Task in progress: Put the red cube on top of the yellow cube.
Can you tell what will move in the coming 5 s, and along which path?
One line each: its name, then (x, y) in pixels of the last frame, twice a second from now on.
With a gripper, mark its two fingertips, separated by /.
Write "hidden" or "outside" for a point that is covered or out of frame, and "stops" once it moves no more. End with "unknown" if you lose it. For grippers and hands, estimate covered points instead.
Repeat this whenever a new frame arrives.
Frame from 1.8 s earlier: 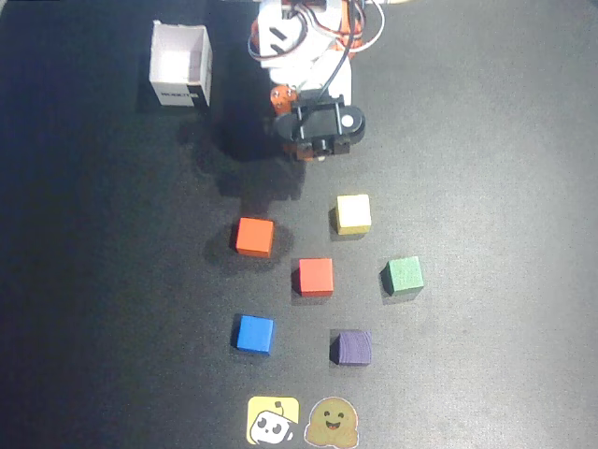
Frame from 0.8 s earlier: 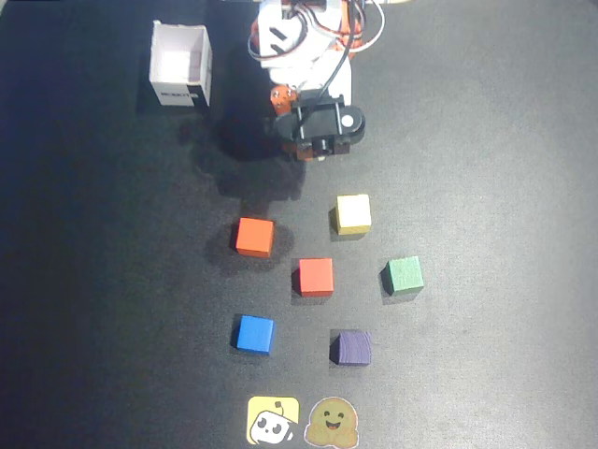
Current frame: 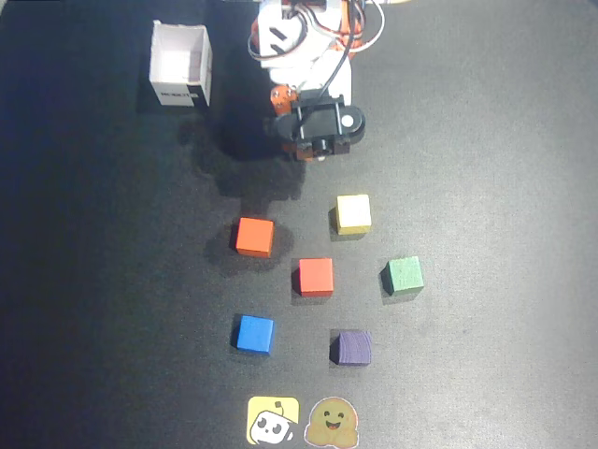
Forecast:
gripper: (315, 157)/(313, 157) (315, 157)/(313, 157) (315, 157)/(313, 157) (315, 157)/(313, 157) (315, 157)/(313, 157) (315, 157)/(313, 157) (324, 179)/(303, 179) (329, 239)/(301, 239) (333, 271)/(298, 270) (341, 276)/(306, 274) (339, 274)/(308, 271)

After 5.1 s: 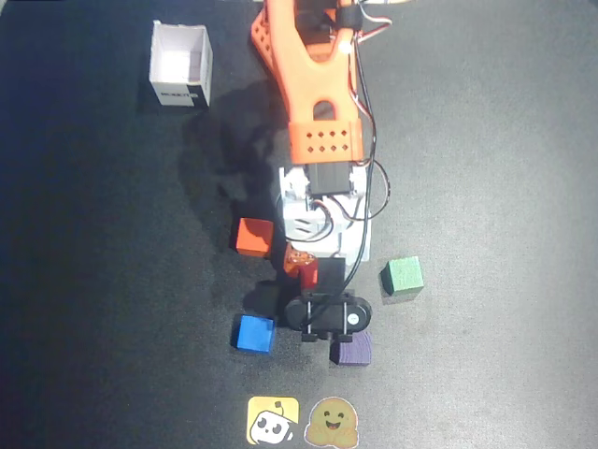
red cube: (316, 277) (316, 277) (317, 277) (315, 256) (326, 232) (342, 217) (354, 207) stops
gripper: (338, 274)/(309, 271) (338, 277)/(311, 274) (340, 281)/(321, 279) (337, 268)/(318, 266) (351, 243)/(330, 242) (360, 217)/(341, 217) (368, 210)/(348, 211) (371, 209)/(352, 210) (372, 211)/(353, 212) (372, 211)/(351, 212) (372, 212)/(344, 212)

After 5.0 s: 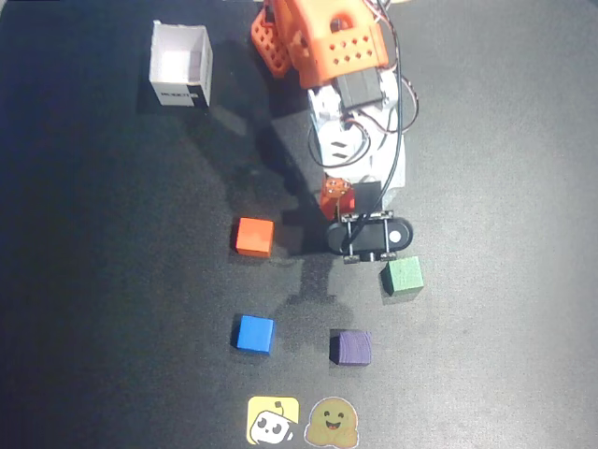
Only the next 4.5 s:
gripper: (372, 212)/(344, 212) (376, 220)/(345, 219) (373, 236)/(344, 237) (336, 232)/(336, 232) (303, 209)/(302, 209) (306, 179)/(305, 179) (308, 157)/(307, 157) (314, 156)/(313, 156) stops

